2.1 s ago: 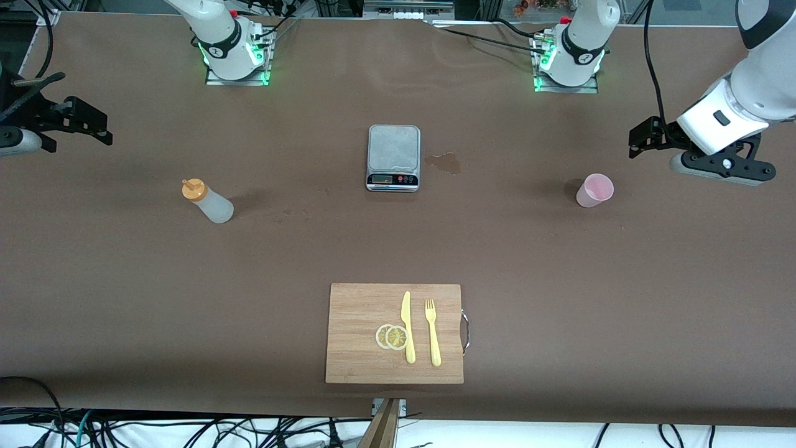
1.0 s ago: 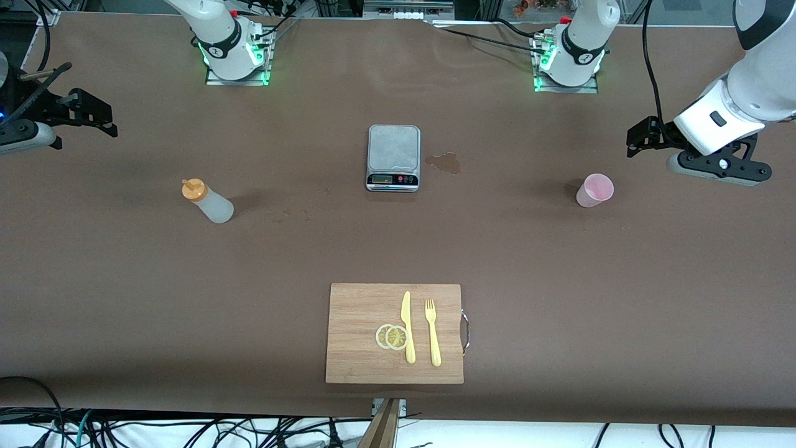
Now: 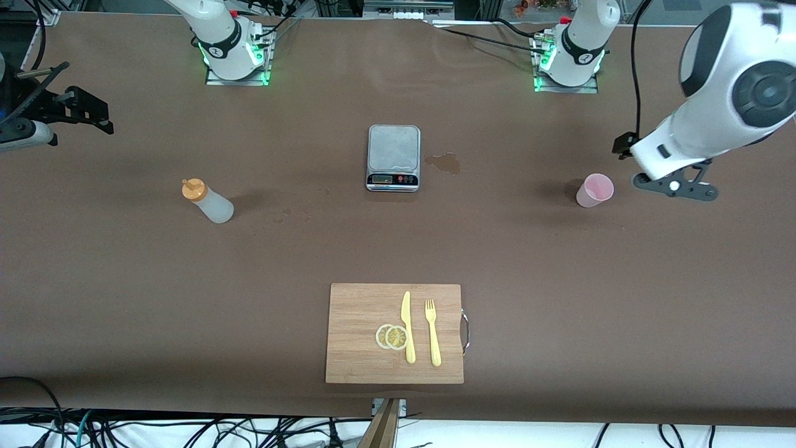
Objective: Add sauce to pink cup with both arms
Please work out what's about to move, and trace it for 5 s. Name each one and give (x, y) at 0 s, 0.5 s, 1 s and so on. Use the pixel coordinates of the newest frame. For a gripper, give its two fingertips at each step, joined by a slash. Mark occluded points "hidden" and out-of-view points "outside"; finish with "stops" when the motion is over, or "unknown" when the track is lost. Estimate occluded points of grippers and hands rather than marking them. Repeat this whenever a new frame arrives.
pink cup: (595, 190) (595, 190) (595, 190) (595, 190) (570, 180) (522, 163) hidden hidden hidden hidden (397, 147)
robot's left gripper: (624, 154)/(670, 163) (618, 181)/(656, 190) (600, 186)/(633, 196) (599, 189)/(615, 194) (603, 189)/(604, 189) (555, 170)/(557, 170) (452, 140)/(454, 140) (416, 145)/(418, 145) (411, 146)/(413, 147) (404, 143)/(420, 143) (407, 142)/(443, 141)

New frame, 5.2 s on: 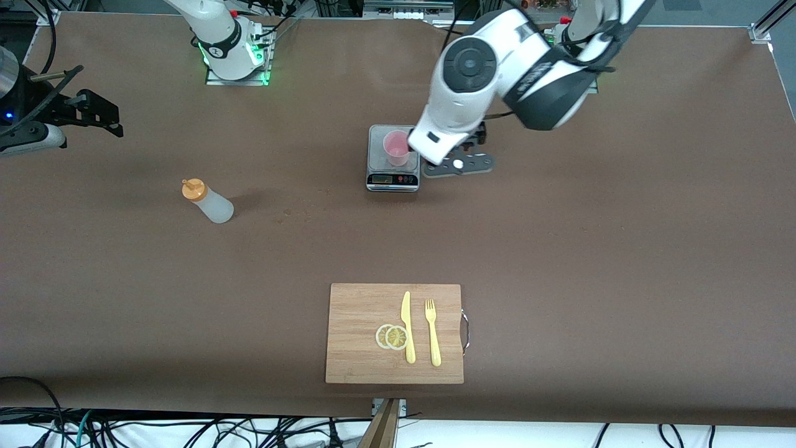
robot's left gripper: (423, 148)/(462, 144) (523, 176)/(568, 173) (614, 175)/(661, 181) (612, 157)/(659, 163) (605, 154)/(652, 161) stops
robot's right gripper: (70, 140)/(122, 130) (71, 140)/(123, 130) (71, 140)/(123, 130) (71, 140)/(123, 130) (71, 140)/(123, 130) (71, 140)/(123, 130) (63, 140)/(116, 131) (89, 161)/(133, 137) (111, 192)/(132, 153) (133, 215)/(137, 177) (172, 227)/(171, 194)

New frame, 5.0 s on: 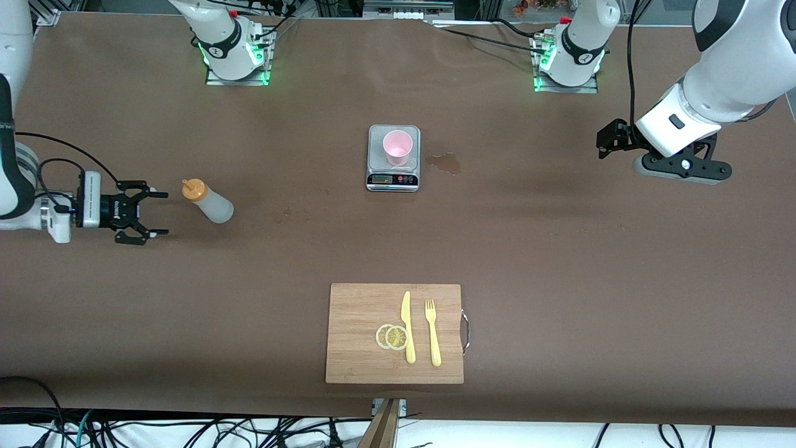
sauce bottle with orange cap: (209, 202) (209, 202) (211, 199) (216, 198) (221, 197) (227, 197) (244, 199) (268, 187) (295, 169) (321, 153) (329, 147)
robot's right gripper: (171, 227)/(170, 193) (201, 216)/(197, 186) (224, 204)/(218, 175) (230, 200)/(224, 171) (238, 193)/(234, 175) (249, 192)/(246, 182) (263, 202)/(260, 193) (281, 185)/(280, 176) (304, 169)/(304, 161) (325, 155)/(325, 147) (335, 150)/(336, 142)

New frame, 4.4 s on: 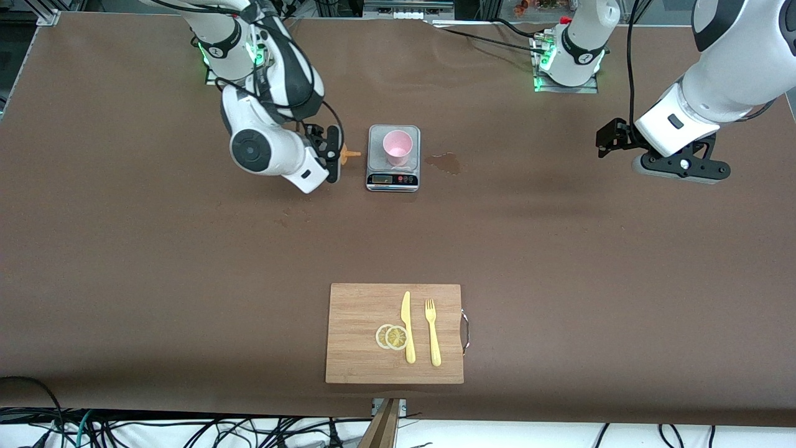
sauce bottle with orange cap: (320, 153) (328, 148) (337, 143) (343, 141) (346, 141) (346, 141) (348, 140) (344, 139) (328, 149) (284, 167) (230, 187)
robot's right gripper: (323, 156)/(324, 148) (334, 150)/(335, 142) (344, 145)/(345, 137) (348, 146)/(349, 138) (347, 147)/(348, 139) (344, 148)/(345, 140) (346, 146)/(346, 139) (350, 144)/(351, 137) (334, 154)/(335, 145) (296, 171)/(296, 162) (249, 191)/(248, 182)

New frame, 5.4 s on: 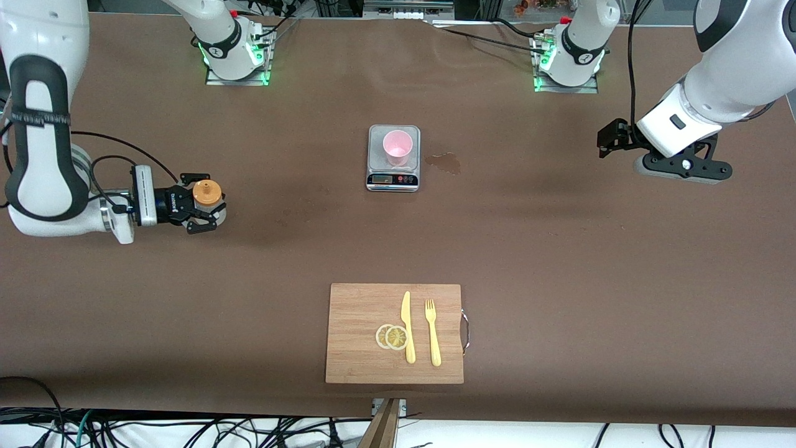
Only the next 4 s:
sauce bottle with orange cap: (210, 200) (217, 196) (220, 192) stops
robot's right gripper: (234, 201)/(233, 193) (238, 190)/(236, 183) (238, 185)/(236, 176) (233, 197)/(227, 168) (206, 206)/(199, 177) (157, 209)/(148, 177) (117, 202)/(116, 161) (103, 198)/(121, 158) (86, 157)/(131, 132)

